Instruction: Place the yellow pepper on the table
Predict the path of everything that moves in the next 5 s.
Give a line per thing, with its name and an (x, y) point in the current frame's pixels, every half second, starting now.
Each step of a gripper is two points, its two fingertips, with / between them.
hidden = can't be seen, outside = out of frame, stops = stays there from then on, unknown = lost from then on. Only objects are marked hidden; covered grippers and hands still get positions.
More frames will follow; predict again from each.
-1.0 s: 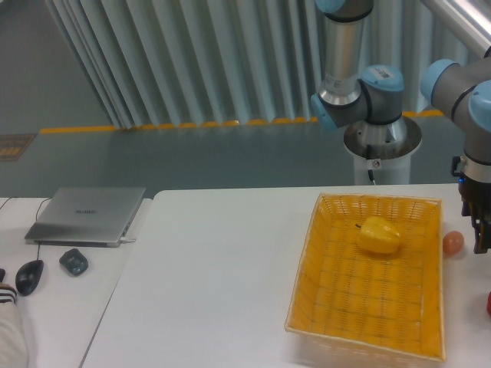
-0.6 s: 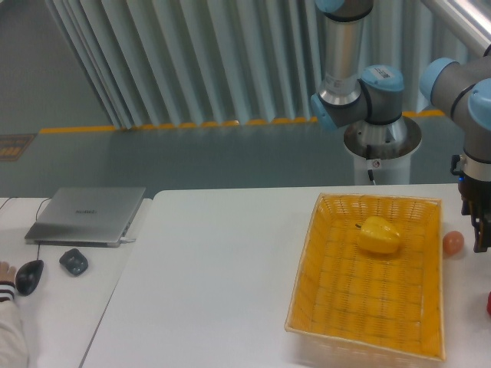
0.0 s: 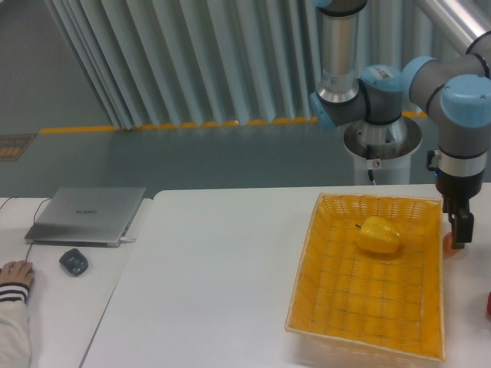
gripper: (460, 246)/(450, 213) (411, 239)/(412, 208) (400, 230)/(405, 199) (380, 236)/(388, 206) (377, 240)/(385, 210) (380, 248)/(388, 218) (384, 249)/(390, 225) (385, 247)/(388, 231) (407, 232)/(407, 217) (477, 230)/(469, 216) outside

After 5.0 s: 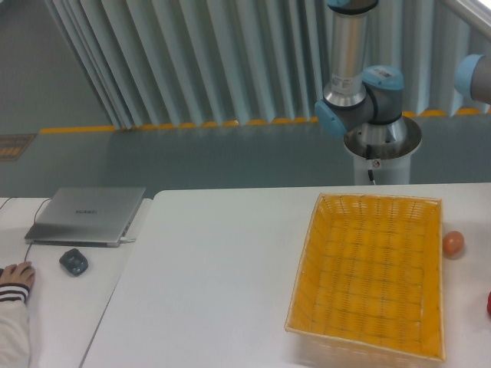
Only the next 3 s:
yellow bell pepper: hidden hidden (479, 248) (476, 235) (474, 221) (473, 215) (473, 215)

